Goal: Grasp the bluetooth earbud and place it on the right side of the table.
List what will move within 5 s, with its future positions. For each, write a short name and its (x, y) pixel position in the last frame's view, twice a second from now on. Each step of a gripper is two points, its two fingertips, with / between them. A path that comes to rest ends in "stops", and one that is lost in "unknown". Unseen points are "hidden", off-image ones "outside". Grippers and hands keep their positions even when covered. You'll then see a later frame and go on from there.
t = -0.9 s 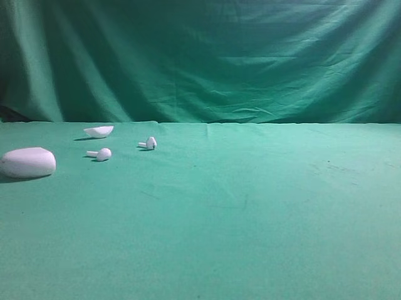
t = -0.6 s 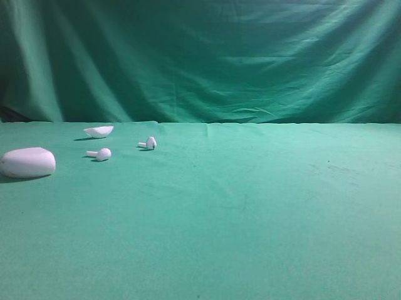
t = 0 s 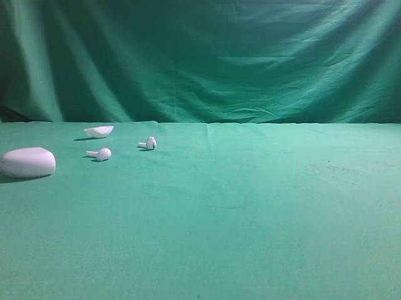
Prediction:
white bluetooth earbud: (148, 143) (148, 143) (148, 143) (148, 143) (148, 143) (148, 143) (148, 143) (148, 143) (148, 143) (149, 143) (154, 129)
black robot gripper: outside outside outside outside outside outside (184, 91)/(200, 91) (155, 126)/(180, 123) (136, 149)/(165, 146) (142, 148)/(158, 146) (148, 133)/(160, 131)

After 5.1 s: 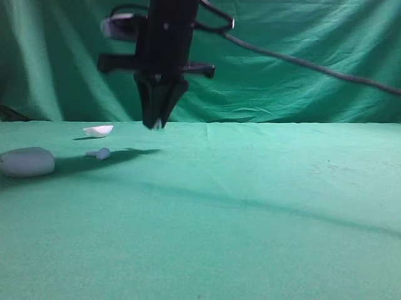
white bluetooth earbud: (155, 124) (196, 18) (336, 16) hidden (393, 161) stops
black robot gripper: (150, 127)/(162, 126) (191, 20)/(204, 19) (330, 19)/(348, 14) (388, 130)/(392, 128) (389, 161)/(400, 159) (385, 164)/(400, 163) outside outside outside outside outside

